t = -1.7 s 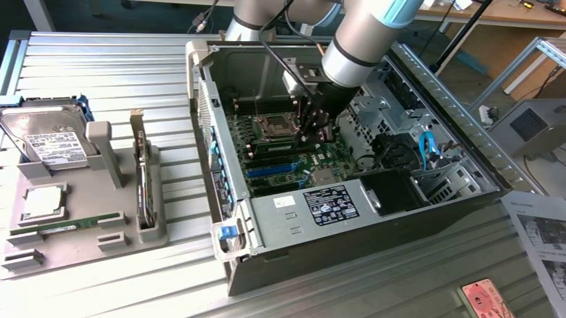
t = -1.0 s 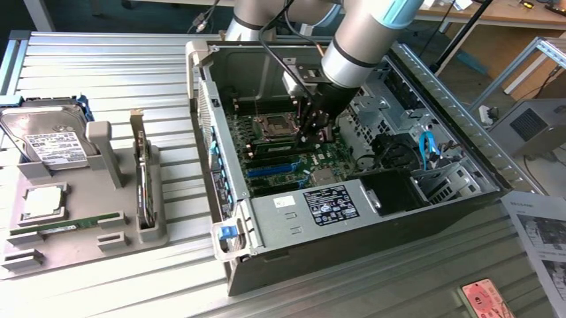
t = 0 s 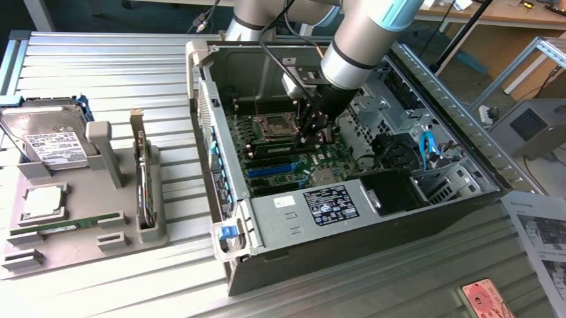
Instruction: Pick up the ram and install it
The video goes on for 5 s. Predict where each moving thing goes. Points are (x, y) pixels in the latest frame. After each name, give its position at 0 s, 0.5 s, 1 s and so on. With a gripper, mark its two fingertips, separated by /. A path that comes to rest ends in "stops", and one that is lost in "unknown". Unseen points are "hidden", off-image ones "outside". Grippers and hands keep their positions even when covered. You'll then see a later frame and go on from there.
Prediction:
gripper: (299, 143)/(299, 144) (299, 143)/(299, 144) (299, 143)/(299, 144) (298, 142)/(300, 146) (297, 138)/(302, 150) (297, 138)/(302, 149) (298, 135)/(303, 147) (299, 132)/(304, 143) (301, 128)/(306, 139) (302, 122)/(308, 134) (305, 116)/(310, 128)

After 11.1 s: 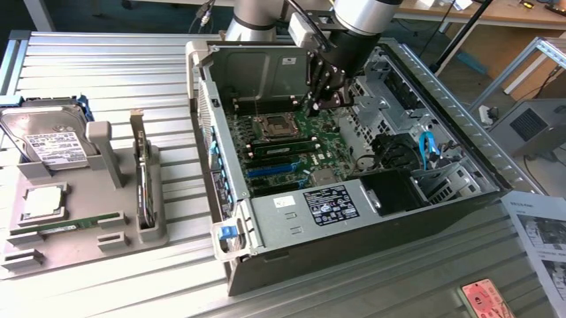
gripper: (310, 112)/(310, 113) (310, 112)/(310, 113) (310, 113)/(310, 114) (308, 118)/(308, 118) (307, 122)/(307, 122) (305, 127)/(305, 127) (304, 131)/(304, 131) (303, 136)/(303, 136) stops

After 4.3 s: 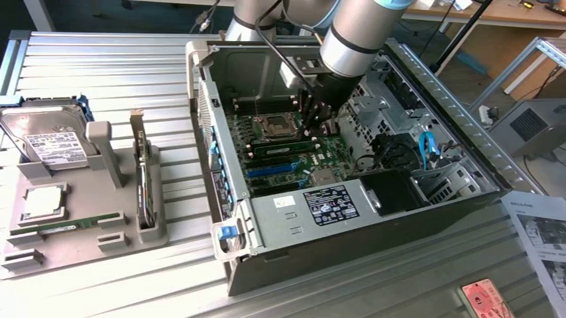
gripper: (303, 137)/(303, 137) (303, 137)/(303, 137) (308, 136)/(308, 136) (313, 135)/(313, 136) stops

